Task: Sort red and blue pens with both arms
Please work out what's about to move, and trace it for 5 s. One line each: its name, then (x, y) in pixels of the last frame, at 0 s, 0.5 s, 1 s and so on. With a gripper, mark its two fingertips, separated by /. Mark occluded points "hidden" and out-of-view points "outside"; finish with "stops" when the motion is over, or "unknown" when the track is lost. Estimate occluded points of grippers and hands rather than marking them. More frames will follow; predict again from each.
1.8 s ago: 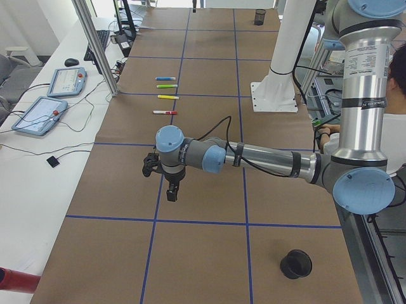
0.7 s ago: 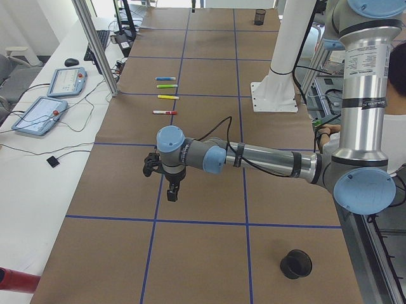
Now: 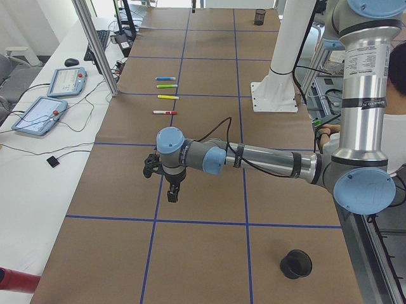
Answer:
robot's left gripper: (175, 200)/(180, 180) (175, 201)/(181, 181) (175, 202)/(181, 182) (173, 205)/(179, 186) (165, 189)/(170, 170) (160, 152)/(163, 137) (164, 131)/(167, 118) (161, 120)/(165, 108) (162, 115)/(166, 105) (162, 114)/(164, 107) (160, 115)/(162, 110)
robot's right gripper: (192, 15)/(191, 10) (193, 19)/(191, 14) (192, 29)/(191, 24) (189, 38)/(188, 33) (187, 42)/(186, 36) (187, 42)/(186, 37) (187, 42)/(186, 37) (186, 43)/(186, 37) (184, 46)/(183, 40) (184, 48)/(184, 42) (184, 49)/(184, 43)

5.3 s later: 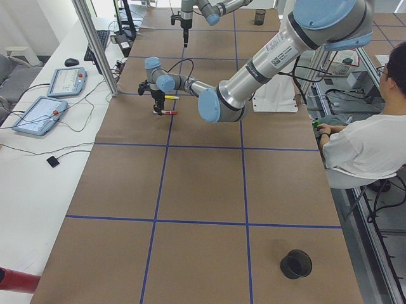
red pen: (165, 112) (165, 112) (164, 113) (163, 112) (161, 111) (167, 122) (175, 147) (182, 171) (205, 197) (235, 223) (266, 248)
robot's left gripper: (160, 115)/(163, 110) (162, 115)/(164, 110) (163, 115)/(165, 111) (162, 113)/(163, 111) (160, 113)/(161, 111) (166, 123)/(166, 121) (173, 143)/(173, 140) (179, 169)/(179, 166) (193, 199)/(193, 195) (225, 223)/(224, 218) (261, 251)/(259, 246)
robot's right gripper: (184, 49)/(184, 43) (185, 49)/(184, 43) (184, 50)/(184, 44) (183, 51)/(183, 45) (179, 55)/(180, 49) (177, 57)/(178, 51) (176, 58)/(177, 52) (172, 59)/(173, 53) (169, 62)/(171, 55) (167, 65)/(170, 58) (165, 70)/(168, 63)

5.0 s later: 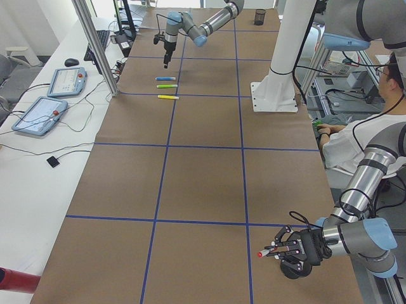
red pen: (269, 251) (278, 253) (285, 255) (284, 254) (282, 253) (280, 252) (280, 262) (281, 269) stops
robot's left gripper: (263, 253)/(262, 248) (278, 256)/(277, 251) (281, 259)/(280, 254) (280, 257)/(279, 252) (279, 255)/(278, 251) (277, 254)/(276, 250) (278, 265)/(277, 260) (280, 270)/(278, 265) (281, 276)/(279, 271) (276, 273)/(273, 267) (285, 268)/(283, 263)
robot's right gripper: (165, 70)/(168, 63) (165, 70)/(167, 64) (164, 70)/(167, 64) (164, 71)/(167, 65) (165, 71)/(168, 65) (165, 72)/(168, 66) (165, 73)/(169, 67) (166, 75)/(169, 68) (166, 77)/(170, 70) stops

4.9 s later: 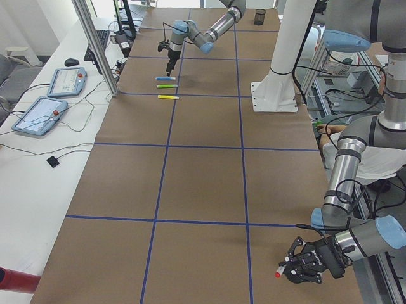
red pen: (282, 269) (287, 269) (292, 269) (295, 270) (298, 271) (297, 270) hidden hidden hidden (298, 270) (298, 272)
robot's left gripper: (284, 269)/(281, 264) (290, 269)/(287, 264) (293, 271)/(291, 266) (297, 271)/(295, 266) (305, 278)/(294, 258) (305, 281)/(290, 254) (288, 299)/(272, 265) (231, 291)/(222, 254) (170, 241)/(169, 209) (154, 213)/(154, 185) (152, 210)/(153, 181)
robot's right gripper: (167, 78)/(171, 71) (168, 78)/(171, 72) (168, 78)/(171, 72) (167, 78)/(171, 72) (167, 78)/(171, 72) (167, 78)/(171, 72) (167, 78)/(172, 72) (167, 80)/(171, 73) (162, 80)/(167, 73) (158, 81)/(164, 75) (159, 83)/(163, 78)

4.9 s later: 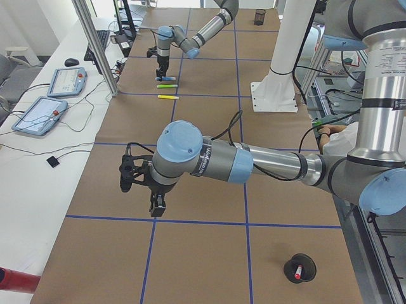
blue pen: (166, 79) (166, 79) (166, 79) (166, 77) (168, 69) (170, 62) (182, 47) (201, 27) (214, 16) (227, 9) (239, 5)
robot's left gripper: (152, 210)/(153, 182) (151, 208)/(152, 180) (152, 206)/(152, 178) (153, 204)/(153, 176) (155, 201)/(154, 173) (146, 184)/(146, 159) (140, 173)/(142, 151) (141, 173)/(143, 151) (141, 172)/(143, 150) (140, 170)/(141, 148) (140, 169)/(141, 147)
robot's right gripper: (159, 83)/(163, 78) (160, 82)/(163, 79) (161, 82)/(163, 79) (162, 82)/(163, 80) (162, 81)/(162, 79) (165, 68)/(165, 67) (175, 51)/(175, 50) (197, 31)/(197, 31) (210, 19)/(210, 18) (222, 13)/(222, 12) (234, 8)/(234, 7)

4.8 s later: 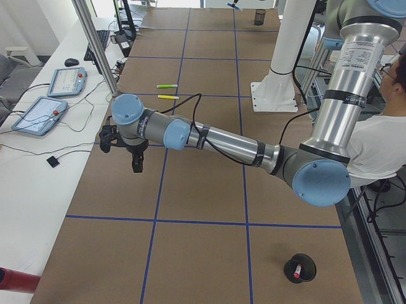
blue pen: (235, 6) (244, 3) (248, 2) (251, 1) (253, 2) (253, 3) (254, 4) (254, 6) (255, 7) (255, 8) hidden
robot's left gripper: (140, 169)/(141, 147) (140, 168)/(141, 147) (140, 168)/(142, 147) (140, 168)/(142, 147) (140, 167)/(142, 146) (141, 167)/(142, 145) (141, 166)/(142, 145) (141, 165)/(142, 143) (143, 160)/(144, 139) stops
robot's right gripper: (229, 10)/(229, 10) (239, 5)/(239, 5) (246, 4)/(246, 3) (248, 4)/(248, 3) (248, 3)/(248, 2) (248, 5)/(249, 4) (248, 7)/(249, 6) (249, 9)/(249, 8) (248, 8)/(249, 7) (249, 10)/(250, 9) (249, 12)/(251, 8)

